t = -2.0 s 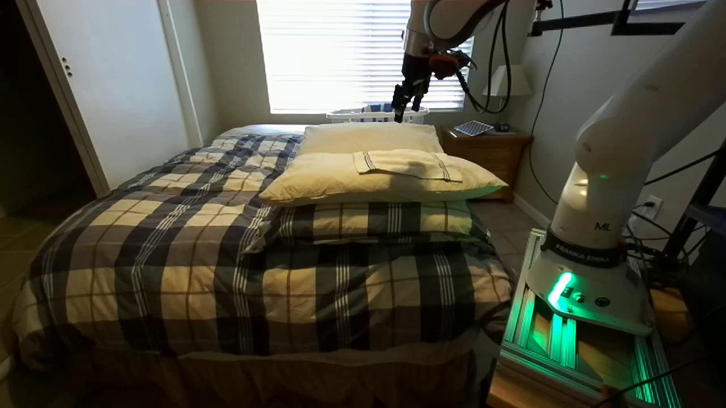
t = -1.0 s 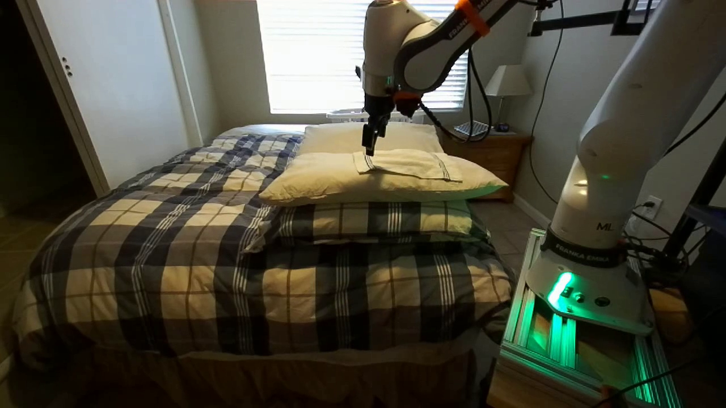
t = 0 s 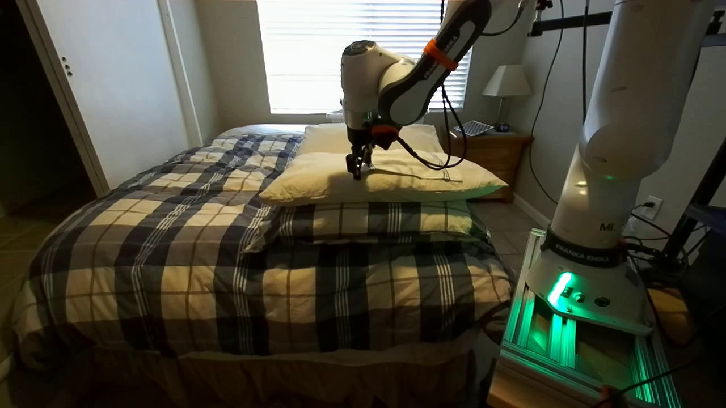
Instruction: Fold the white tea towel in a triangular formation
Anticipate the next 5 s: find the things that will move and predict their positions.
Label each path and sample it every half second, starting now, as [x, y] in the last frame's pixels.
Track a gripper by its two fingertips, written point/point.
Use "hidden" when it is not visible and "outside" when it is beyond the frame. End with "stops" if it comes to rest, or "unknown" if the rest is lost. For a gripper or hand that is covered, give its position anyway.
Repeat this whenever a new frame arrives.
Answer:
gripper: [367, 162]/[357, 177] [366, 168]/[363, 173] [381, 153]/[379, 155] [389, 143]/[388, 145] [395, 144]/[394, 145] [421, 136]/[420, 138] [426, 140]/[425, 142] [425, 141]/[424, 142] [428, 141]/[426, 144] [428, 135]/[420, 147] [430, 128]/[418, 145]

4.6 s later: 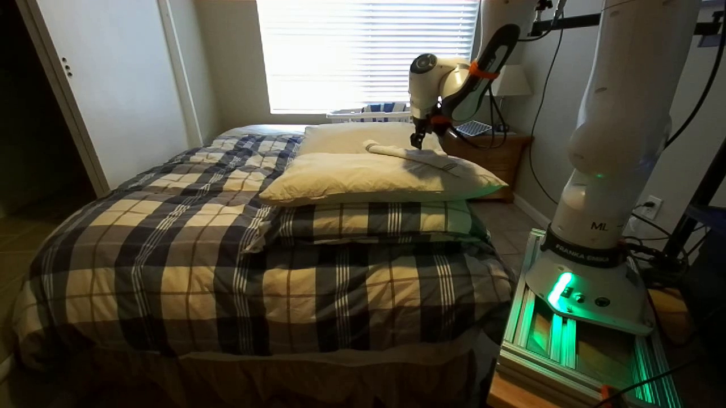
white striped tea towel: [419, 159] [419, 159] [419, 159] [419, 159] [419, 159] [419, 159] [417, 159] [415, 156] [414, 153] [413, 148] [415, 143]
gripper: [428, 132]/[419, 146] [431, 130]/[418, 147] [441, 137]/[427, 151] [461, 138]/[446, 150] [465, 153]/[451, 164] [466, 163]/[455, 171] [462, 168]/[453, 175] [460, 172]/[459, 173] [456, 162]/[455, 163] [446, 141]/[446, 142] [439, 120]/[438, 121]

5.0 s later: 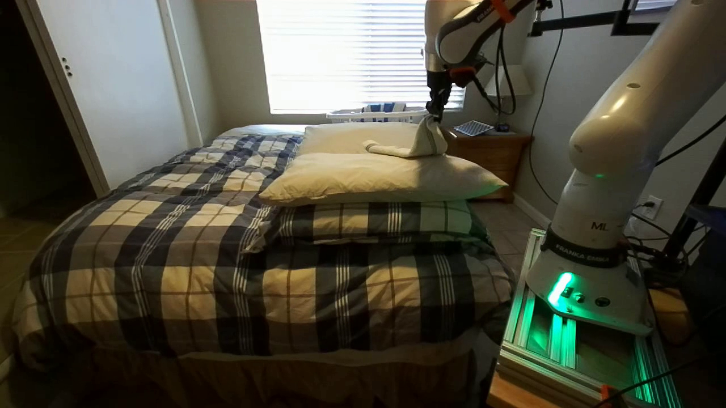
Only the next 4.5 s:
white striped tea towel: [415, 143] [412, 141] [408, 141] [402, 144] stops
gripper: [439, 120]/[438, 121] [424, 111]/[423, 112] [408, 121]/[408, 122] [395, 130]/[395, 131] [388, 133]/[388, 134] [380, 131]/[376, 138] [377, 118]/[368, 132] [382, 120]/[371, 134] [409, 104]/[394, 115] [426, 91]/[407, 101]

